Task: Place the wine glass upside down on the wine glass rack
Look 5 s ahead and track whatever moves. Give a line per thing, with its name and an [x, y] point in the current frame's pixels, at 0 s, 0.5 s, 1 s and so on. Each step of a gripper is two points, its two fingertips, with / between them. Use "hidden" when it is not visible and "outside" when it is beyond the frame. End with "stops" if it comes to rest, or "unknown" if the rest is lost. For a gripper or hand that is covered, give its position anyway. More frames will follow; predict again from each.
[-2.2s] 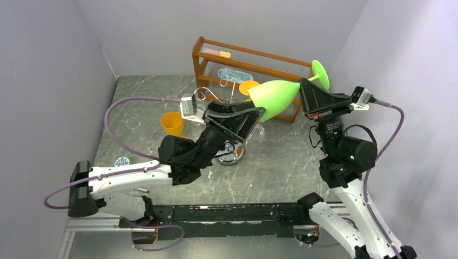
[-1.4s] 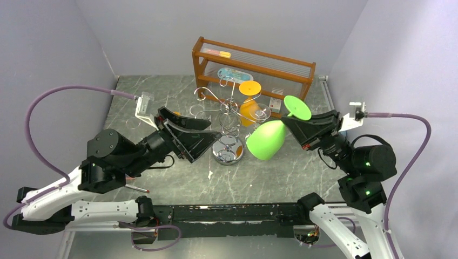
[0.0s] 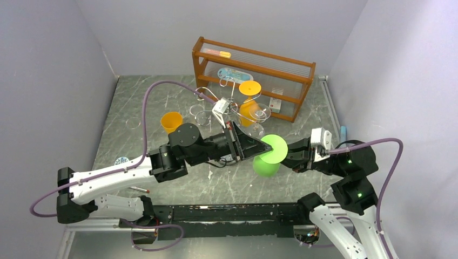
green plastic wine glass: [270, 157] [248, 153] [223, 149] [184, 128] [179, 110] [191, 103] [200, 103] [204, 98] [201, 95] [195, 97] [199, 102]
robot's left gripper: [270, 147]/[271, 147] [256, 144]/[256, 144] [226, 141]/[226, 141] [181, 120]/[181, 120] [187, 103]/[188, 103] [197, 93]/[197, 93] [202, 92]/[202, 92] [207, 88]/[207, 88] [200, 81]/[200, 81] [195, 85]/[195, 85] [194, 93]/[196, 91]
robot's right gripper: [266, 151]/[266, 151] [270, 163]/[275, 144] [274, 157]/[281, 138] [275, 153]/[283, 135] [274, 149]/[282, 131] [275, 149]/[283, 132] [276, 149]/[285, 132] [276, 148]/[286, 131] stops

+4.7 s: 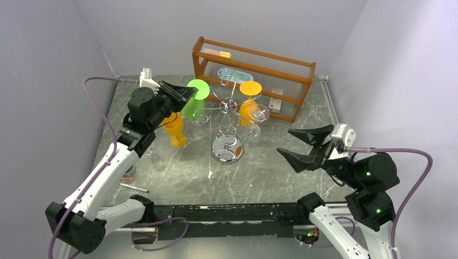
green plastic wine glass: [195, 100] [203, 104] stops
orange plastic wine glass: [175, 128] [175, 128] [175, 128] [175, 128] [175, 129] [167, 123] [159, 109] [166, 89] [193, 68] [233, 66] [256, 74]
robot's left gripper: [194, 89]/[195, 88] [189, 101]/[194, 95] [161, 115]/[178, 108] [172, 118]/[181, 116] [180, 123]/[185, 122] [179, 125]/[180, 125] [153, 99]/[153, 99] [154, 87]/[154, 87] [177, 66]/[177, 66] [216, 63]/[216, 63] [238, 72]/[238, 72]
robot's right gripper: [278, 147]/[288, 130] [280, 146]/[290, 129] [283, 133]/[296, 123] [283, 128]/[294, 125] [283, 128]/[293, 127] [284, 128]/[294, 129] [292, 130]/[301, 133] [284, 125]/[292, 128] [279, 113]/[282, 113] [279, 91]/[279, 92] [289, 72]/[287, 77]

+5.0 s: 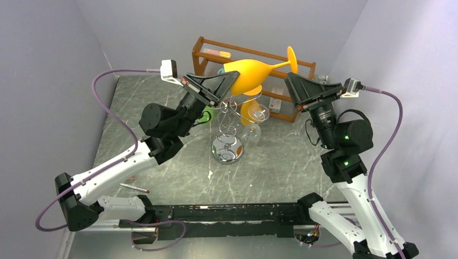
orange plastic wine glass: [255, 74] [263, 76] [263, 81] [262, 102] [259, 139] [262, 154] [263, 162] [262, 165] [261, 165] [250, 157] [233, 147]
robot's left gripper: [237, 72]/[237, 72] [247, 77]/[247, 77] [246, 84]/[246, 84] [229, 104]/[233, 100] [201, 122]/[212, 125] [237, 140]/[245, 141] [250, 143]/[254, 141] [258, 147]/[259, 147] [262, 152]/[262, 152] [246, 150]/[246, 150] [208, 137]/[208, 137]
robot's right gripper: [289, 72]/[287, 77] [286, 62]/[282, 67] [278, 69]/[277, 70] [286, 76]/[286, 76] [272, 119]/[272, 119] [266, 145]/[266, 145] [263, 156]/[263, 156] [262, 159]/[262, 159] [260, 160]/[260, 159] [267, 179]/[267, 157] [274, 178]/[277, 156]

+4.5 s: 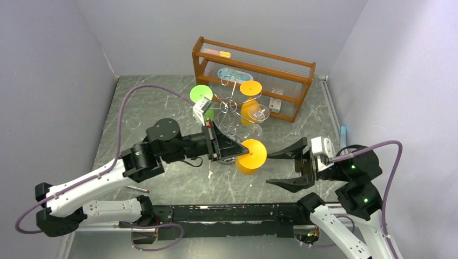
orange plastic wine glass: [250, 157] [233, 147] [216, 137] [212, 126] [207, 118] [206, 118] [200, 121] [200, 123] [201, 126] [203, 128] [202, 131]
robot's left gripper: [247, 150]/[247, 150] [210, 138]/[210, 137] [206, 127]/[206, 127] [213, 115]/[213, 115] [207, 104]/[207, 103] [205, 103]/[205, 103] [198, 106]/[198, 106] [192, 111]/[193, 110] [197, 118]/[199, 116] [186, 125]/[197, 116] [151, 128]/[173, 123]
robot's right gripper: [266, 179]/[266, 157] [274, 178]/[277, 156] [275, 174]/[278, 153] [275, 174]/[279, 153] [274, 173]/[278, 153] [275, 173]/[279, 152] [276, 173]/[279, 151] [276, 172]/[279, 151] [275, 170]/[279, 149] [277, 163]/[284, 144] [283, 152]/[292, 137]

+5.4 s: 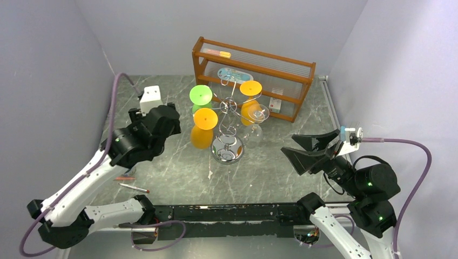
clear champagne flute: hidden [139, 134] [139, 134] [138, 132] [135, 119] [131, 94] [150, 60] [173, 48] [217, 61] [240, 71] [251, 77]
robot's left gripper: [148, 123]/[171, 119] [134, 116]/[155, 111] [127, 116]/[139, 112] [140, 123]/[144, 122] [140, 115]/[142, 115] [120, 86]/[122, 86] [128, 56]/[130, 56] [152, 45]/[152, 44] [190, 51]/[189, 50] [220, 72]/[219, 71] [222, 76]/[221, 75]
robot's right gripper: [283, 147]/[293, 135] [279, 141]/[289, 134] [274, 144]/[284, 140] [273, 144]/[282, 141] [278, 135]/[288, 134] [282, 121]/[289, 117] [262, 94]/[265, 89] [249, 79]/[250, 78] [240, 79]/[242, 78] [259, 78]/[261, 79] [264, 75]/[263, 76]

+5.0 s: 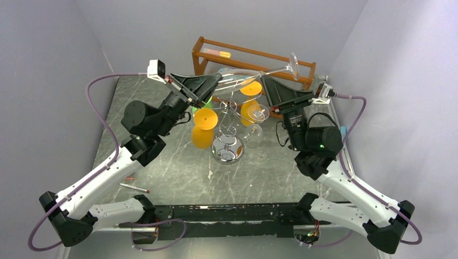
clear champagne flute: [250, 77] [255, 83] [260, 90] [267, 99] [263, 118] [260, 136] [255, 146] [249, 147] [245, 148] [242, 149] [240, 146]
robot's left gripper: [221, 75]/[220, 74] [228, 87]/[227, 86] [229, 95]/[226, 93] [212, 107]/[210, 103] [216, 112]/[219, 122] [248, 135]/[249, 152] [234, 134]/[232, 137] [245, 140]/[247, 137] [242, 141]/[243, 140] [244, 143]/[244, 143] [239, 136]/[240, 136]
robot's right gripper: [265, 75]/[264, 76] [264, 72]/[263, 73] [266, 74]/[265, 74] [278, 81]/[277, 82] [264, 122]/[264, 120] [247, 154]/[247, 150] [243, 159]/[243, 155] [238, 157]/[238, 153] [238, 157]/[238, 154] [236, 159]/[236, 155] [246, 168]/[247, 147]

